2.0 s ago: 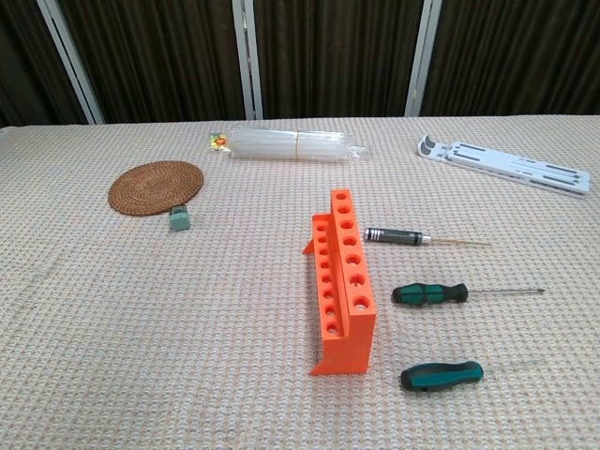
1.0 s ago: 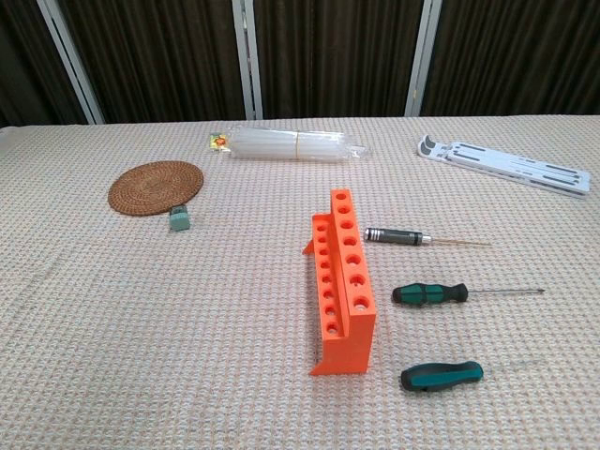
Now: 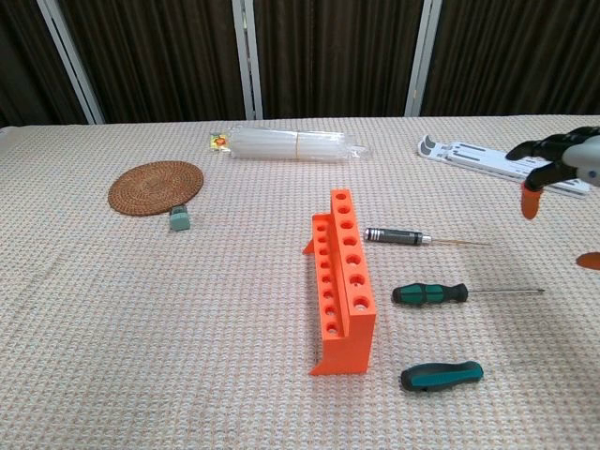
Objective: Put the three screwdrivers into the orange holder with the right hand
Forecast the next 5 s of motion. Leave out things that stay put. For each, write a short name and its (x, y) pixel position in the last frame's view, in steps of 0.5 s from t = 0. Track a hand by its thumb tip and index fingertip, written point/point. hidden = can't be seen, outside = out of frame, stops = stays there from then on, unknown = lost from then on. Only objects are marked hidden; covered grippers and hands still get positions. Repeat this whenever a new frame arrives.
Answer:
green and black screwdriver: (441, 293) (441, 293) (441, 293) (441, 293) (437, 292) (425, 275) (410, 217) (419, 126) (411, 110) (383, 119) (379, 114)
right robot hand: (578, 261)/(530, 217) (493, 289)/(454, 256) (453, 296)/(424, 270) (437, 312)/(410, 285) (434, 308)/(412, 285) (423, 288)/(408, 268) (410, 226)/(399, 201) (420, 127)/(409, 113) (412, 111)/(397, 98) (386, 123)/(369, 105) (378, 117)/(362, 102)

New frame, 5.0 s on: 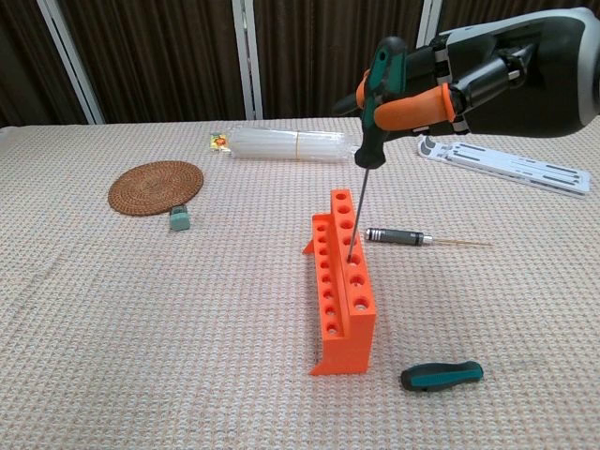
green and black screwdriver: (379, 114) (371, 126) (378, 121) (385, 114) (385, 133) (379, 167) (359, 195) (350, 202) (356, 212) (357, 228) (359, 233)
right robot hand: (378, 117)/(362, 102) (373, 130)/(357, 112) (375, 124)/(359, 110) (384, 118)/(367, 104) (383, 136)/(367, 123) (379, 173)/(363, 156) (356, 201)/(341, 184) (346, 210)/(331, 193) (354, 218)/(339, 202) (364, 230)/(343, 205) (367, 212)/(333, 178)

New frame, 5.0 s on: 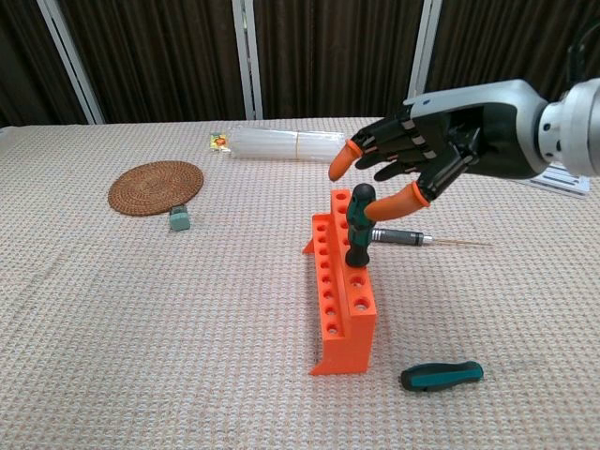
grey metal-handled screwdriver: (406, 237) (406, 237) (406, 237) (406, 237) (406, 237) (406, 238) (411, 250) (413, 253) (413, 250) (411, 245) (412, 212)
right robot hand: (367, 212)/(333, 178) (437, 119)/(412, 93) (451, 168)/(418, 131) (422, 212)/(392, 183) (409, 236)/(384, 211) (405, 252)/(382, 228) (404, 260)/(383, 239) (406, 262)/(385, 243) (409, 261)/(391, 246) (411, 256)/(398, 242) (411, 224)/(401, 200)

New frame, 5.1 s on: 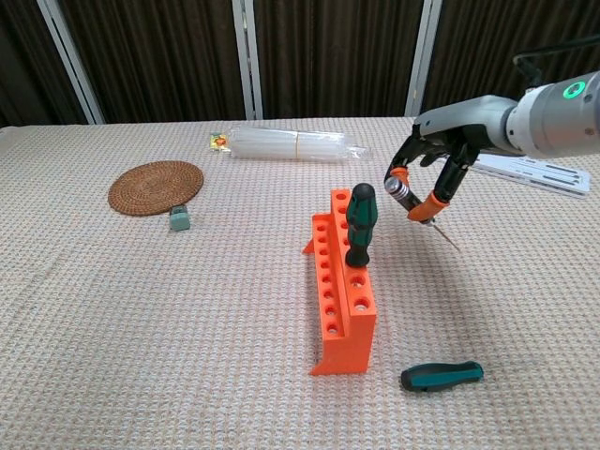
grey metal-handled screwdriver: (412, 204) (449, 188) (452, 173) (430, 164) (399, 150) (382, 170) (373, 177) (371, 184) (370, 210) (364, 272) (352, 288)
right robot hand: (411, 217)/(401, 190) (444, 200)/(434, 180) (448, 184)/(435, 162) (425, 178)/(412, 152) (393, 165)/(381, 138) (376, 186)/(366, 159) (365, 191)/(358, 165) (364, 198)/(357, 173) (364, 212)/(356, 187) (369, 215)/(346, 190) (407, 198)/(375, 174)

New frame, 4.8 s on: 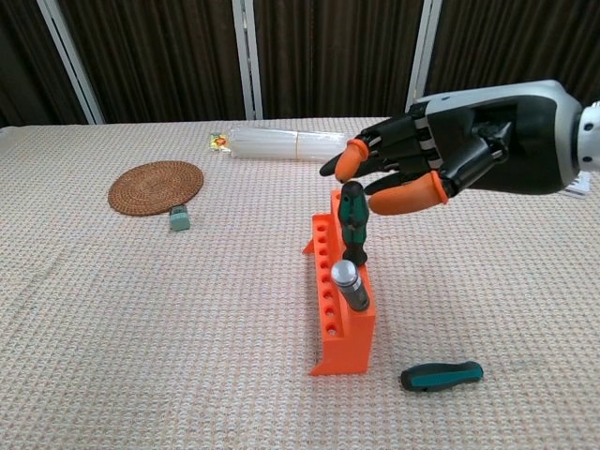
right robot hand: (372, 203)/(341, 179) (460, 189)/(425, 167) (526, 240)/(477, 206) (567, 304)/(505, 256) (556, 367)/(488, 311) (522, 398)/(464, 348) (495, 399)/(444, 350) (472, 409)/(426, 358) (453, 394)/(420, 357) (455, 395)/(427, 363) (459, 391)/(438, 368)

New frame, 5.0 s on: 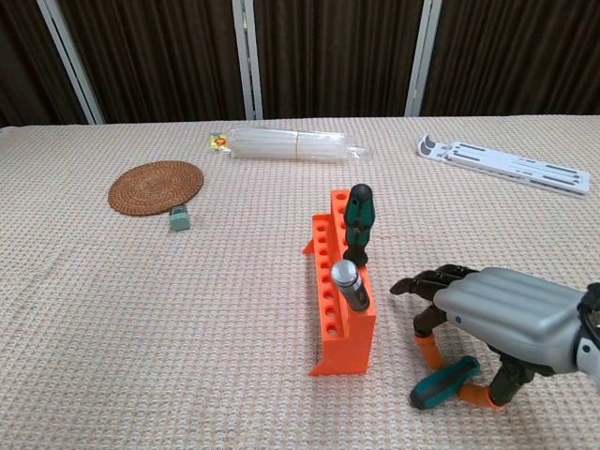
teal-striped screwdriver: (448, 380) (443, 287) (428, 171) (401, 107) (372, 90) (365, 101) (331, 99) (317, 109) (322, 110) (331, 106) (330, 118)
right robot hand: (459, 391)/(438, 368) (449, 299)/(434, 273) (429, 185)/(426, 155) (399, 122)/(404, 95) (368, 102)/(378, 82) (359, 113)/(370, 96) (324, 112)/(337, 95) (311, 121)/(324, 103) (317, 122)/(330, 104) (325, 118)/(337, 100) (325, 130)/(337, 113)

